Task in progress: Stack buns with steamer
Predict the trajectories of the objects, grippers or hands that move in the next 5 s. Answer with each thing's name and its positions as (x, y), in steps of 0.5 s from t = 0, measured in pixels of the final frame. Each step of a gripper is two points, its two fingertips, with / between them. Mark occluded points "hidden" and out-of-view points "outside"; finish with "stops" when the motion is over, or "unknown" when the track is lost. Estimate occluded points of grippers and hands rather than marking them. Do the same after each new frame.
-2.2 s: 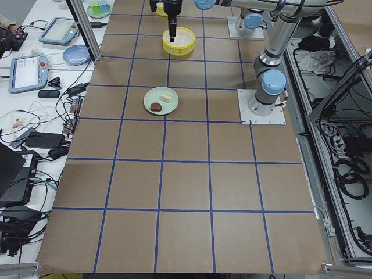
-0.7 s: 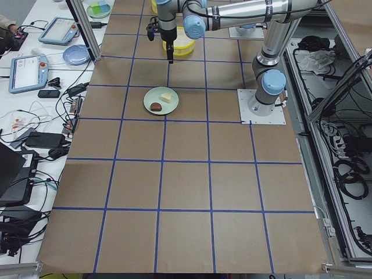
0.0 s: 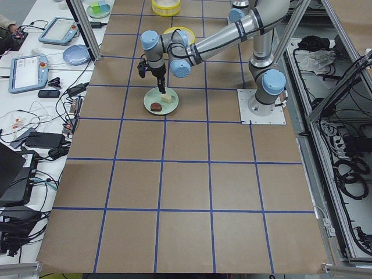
white bun: (166, 98) (166, 98) (166, 98) (164, 95) (164, 85) (169, 60) (173, 45) (176, 41) (179, 39) (180, 41) hidden
robot's left gripper: (164, 93)/(164, 81) (168, 100)/(167, 89) (168, 102)/(167, 92) (166, 100)/(166, 97) (162, 88)/(162, 86) (168, 59)/(167, 58) (173, 39)/(173, 38) (176, 37)/(175, 37) (178, 40)/(175, 33) (179, 41)/(174, 31) (176, 40)/(171, 30)

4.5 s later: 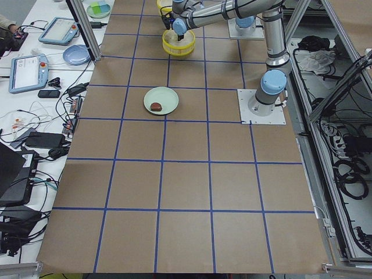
brown bun: (156, 107) (156, 107) (156, 107) (156, 107) (156, 107) (156, 107) (156, 107) (156, 107) (156, 106) (155, 98) (154, 90)
yellow steamer tier: (170, 5) hidden hidden hidden (178, 29) (178, 30) stops
robot's left gripper: (179, 41)/(174, 31) (177, 40)/(172, 30) (169, 48)/(166, 36) (161, 70)/(162, 58) (157, 96)/(158, 84) (154, 105)/(155, 93) (157, 110)/(157, 99) (158, 110)/(158, 101) (157, 106)/(157, 104) (156, 104)/(156, 103) (155, 93)/(155, 92)
robot's right gripper: outside outside (178, 5)/(178, 4) (180, 16)/(180, 15) (182, 19)/(182, 18) (181, 20)/(182, 19) stops

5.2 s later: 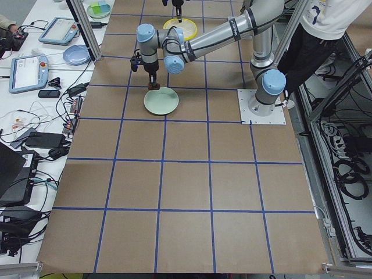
brown bun: (153, 87) (155, 79) (157, 71) (159, 62) (164, 49) (170, 35) (173, 29) (176, 26) (180, 27) (186, 33) (187, 34)
robot's left gripper: (155, 88)/(155, 87) (155, 75)/(155, 74) (159, 67)/(158, 66) (160, 65)/(160, 64) (164, 52)/(164, 51) (172, 36)/(172, 35) (177, 29)/(176, 28) (178, 31)/(177, 27) (180, 33)/(177, 22) (177, 32)/(175, 21) (167, 34)/(167, 22)
robot's right gripper: (181, 23)/(181, 22) (179, 22)/(179, 22) (180, 23)/(180, 22) (181, 23)/(181, 21) (174, 5)/outside outside outside outside stops

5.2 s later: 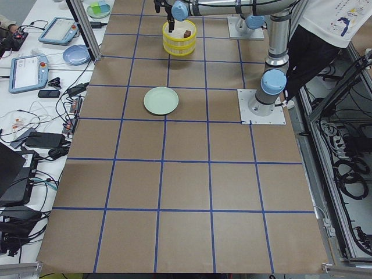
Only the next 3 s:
robot's left gripper: (165, 36)/(165, 24) (171, 39)/(171, 27) (175, 37)/(175, 26) stops

